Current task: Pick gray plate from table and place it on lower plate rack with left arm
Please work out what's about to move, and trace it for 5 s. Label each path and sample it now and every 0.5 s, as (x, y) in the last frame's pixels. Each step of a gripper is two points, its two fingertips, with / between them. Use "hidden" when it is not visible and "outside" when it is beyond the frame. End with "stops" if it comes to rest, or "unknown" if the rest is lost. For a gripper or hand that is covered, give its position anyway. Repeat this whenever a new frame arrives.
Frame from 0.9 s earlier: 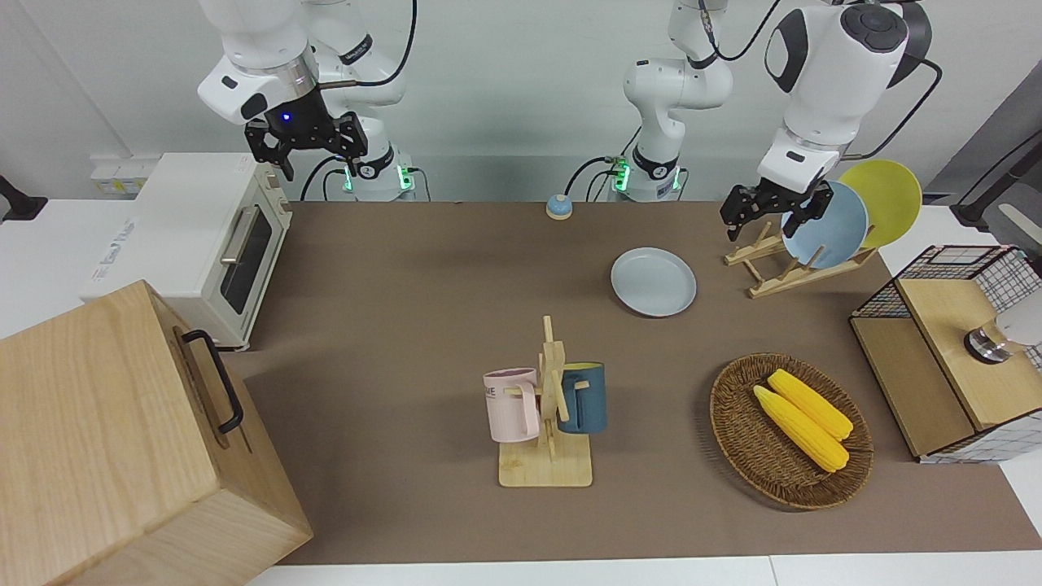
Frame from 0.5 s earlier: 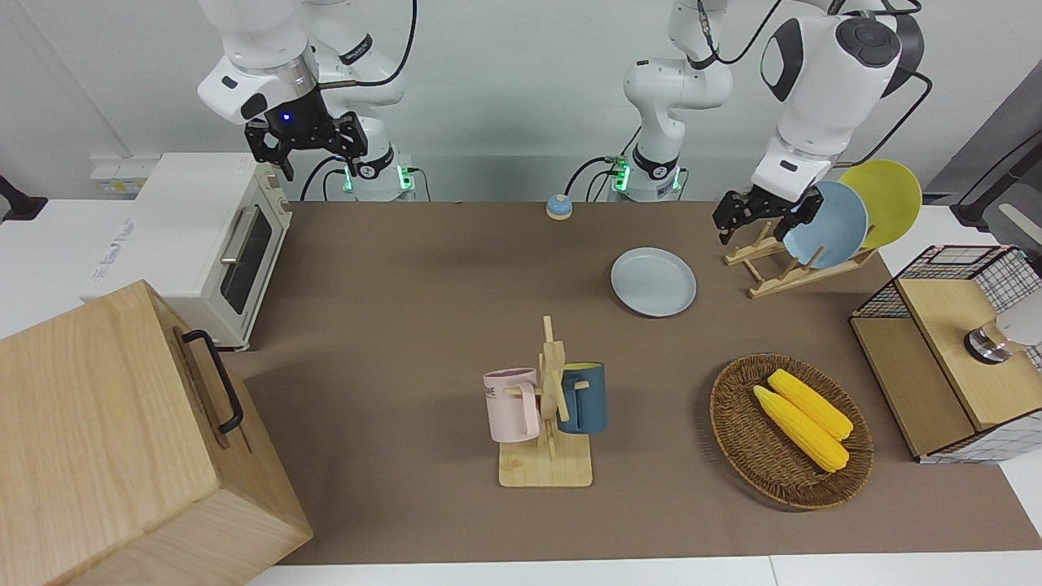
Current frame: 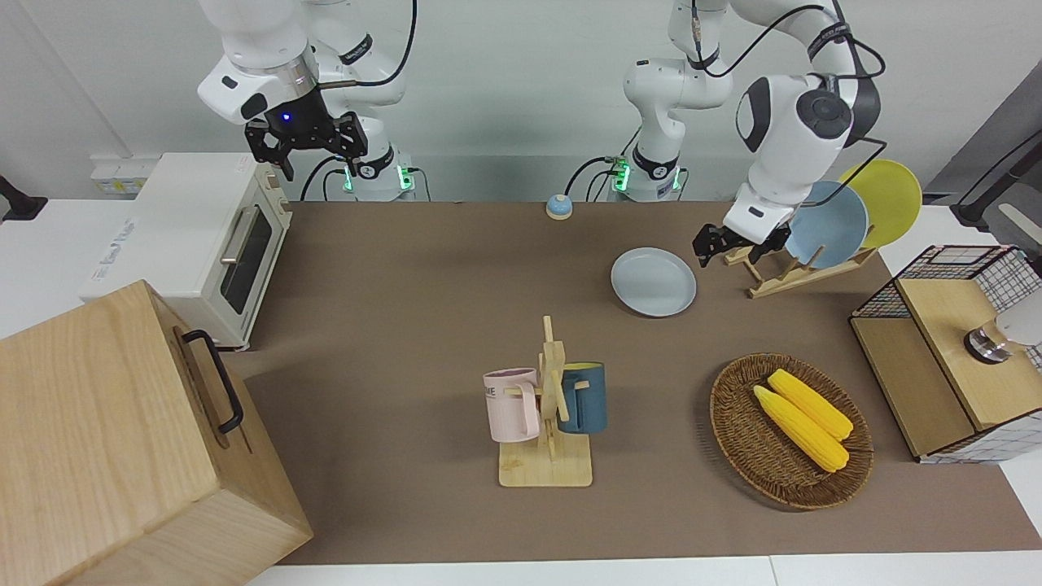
gray plate: (653, 282) (653, 282) (653, 282) (653, 282) (655, 284) (659, 288) (674, 286) (715, 267) (764, 241) (788, 236) (788, 243)
robot's left gripper: (705, 262)/(750, 259) (687, 270)/(728, 267) (674, 272)/(712, 269) (672, 278)/(704, 274) (686, 278)/(689, 277) (689, 279)/(691, 279) (712, 270)/(713, 270) (753, 248)/(755, 247) (802, 214)/(803, 213) (827, 203)/(828, 202) (825, 210)/(826, 209)

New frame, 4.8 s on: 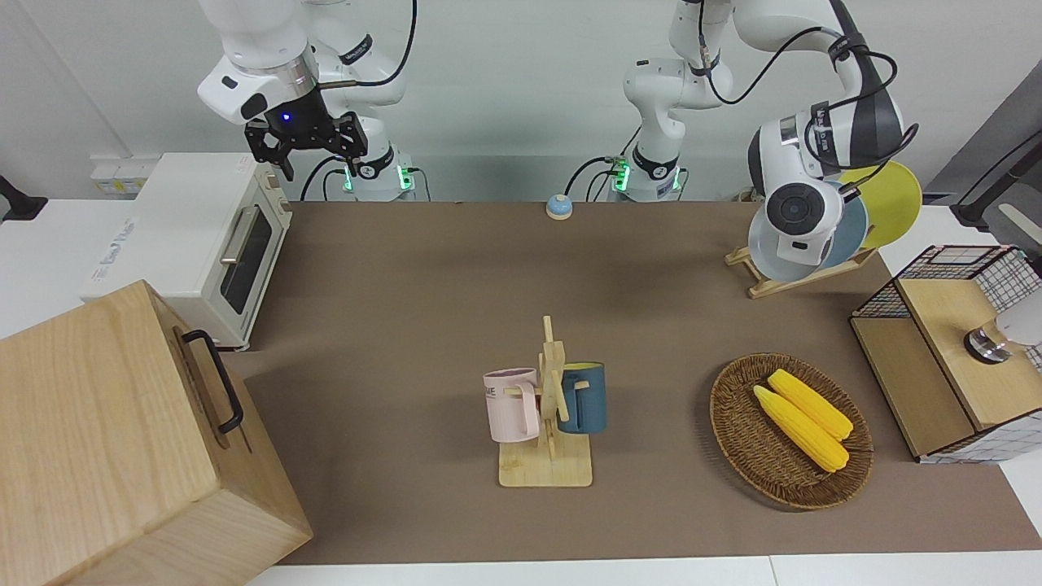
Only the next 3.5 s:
robot's left gripper: (825, 208)/(826, 207) (824, 211)/(825, 210) (803, 223)/(830, 207) (771, 235)/(812, 212) (722, 251)/(764, 229) (697, 266)/(740, 246) (719, 235)/(769, 227) (720, 208)/(771, 205)

